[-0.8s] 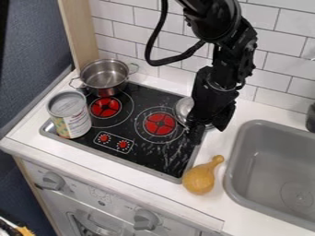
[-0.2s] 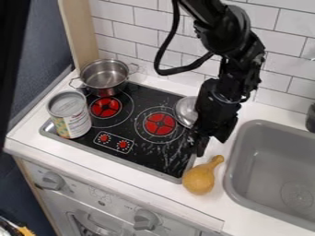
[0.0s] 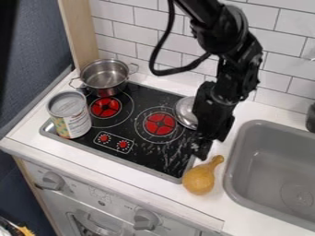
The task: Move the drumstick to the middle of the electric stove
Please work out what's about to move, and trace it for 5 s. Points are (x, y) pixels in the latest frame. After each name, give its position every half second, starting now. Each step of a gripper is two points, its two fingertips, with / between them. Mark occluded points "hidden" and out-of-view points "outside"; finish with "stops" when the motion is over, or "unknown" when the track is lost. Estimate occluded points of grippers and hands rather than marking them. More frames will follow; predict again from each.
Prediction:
yellow toy drumstick: (201, 177) (201, 177) (200, 177) (197, 177) (193, 176) (186, 160) (179, 144) (157, 110) (142, 92) (133, 102) (126, 106)
black robot gripper: (203, 159)/(195, 149) (224, 161)/(215, 154) (233, 165)/(223, 158) (225, 171)/(215, 162) (217, 176)/(206, 167) (212, 168)/(202, 157) (207, 159)/(198, 148) (177, 132)/(178, 123) (154, 118)/(163, 110) (146, 123)/(158, 116) (139, 125)/(157, 118)

